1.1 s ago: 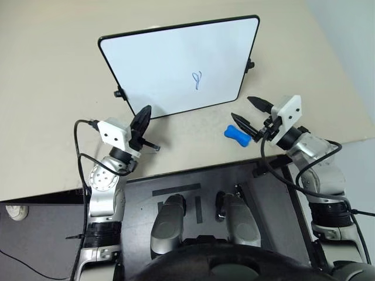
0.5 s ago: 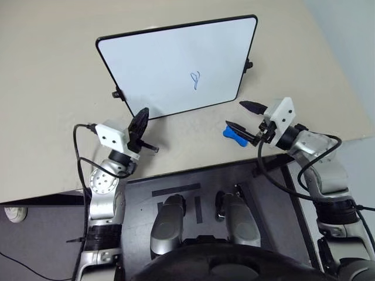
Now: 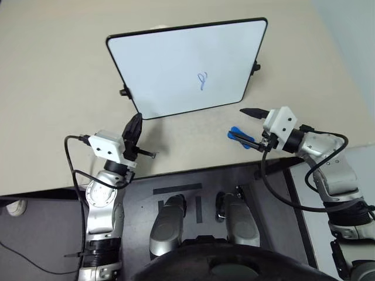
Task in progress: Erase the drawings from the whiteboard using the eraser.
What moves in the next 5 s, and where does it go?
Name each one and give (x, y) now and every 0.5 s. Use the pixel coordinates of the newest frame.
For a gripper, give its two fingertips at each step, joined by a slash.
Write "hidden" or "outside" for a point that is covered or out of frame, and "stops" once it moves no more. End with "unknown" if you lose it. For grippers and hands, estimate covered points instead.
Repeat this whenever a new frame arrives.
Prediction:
blue bone-shaped eraser: (241, 138) (253, 138) (252, 139) (252, 140) (253, 141) (248, 128) (225, 86) (221, 82) (223, 77) (220, 73) (215, 91)
left gripper: (139, 113)/(142, 114) (154, 112)/(156, 114) (156, 112)/(158, 113) (156, 111)/(158, 112) (156, 109)/(159, 111) (157, 108)/(159, 110) stops
right gripper: (240, 110)/(229, 132) (251, 128)/(241, 149) (252, 129)/(242, 148) (253, 130)/(242, 147) (254, 130)/(243, 146) (246, 123)/(242, 129) (221, 80)/(218, 89) (217, 74)/(216, 84) (218, 68)/(219, 79) (216, 64)/(216, 74) (210, 84)/(210, 93)

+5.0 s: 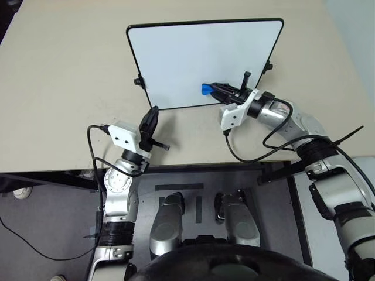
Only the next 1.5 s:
blue bone-shaped eraser: (215, 91) (233, 72) (251, 125) (246, 129)
right gripper: (210, 84)/(210, 93) (230, 63)/(229, 74) (247, 120)/(246, 127) (245, 107)/(237, 132)

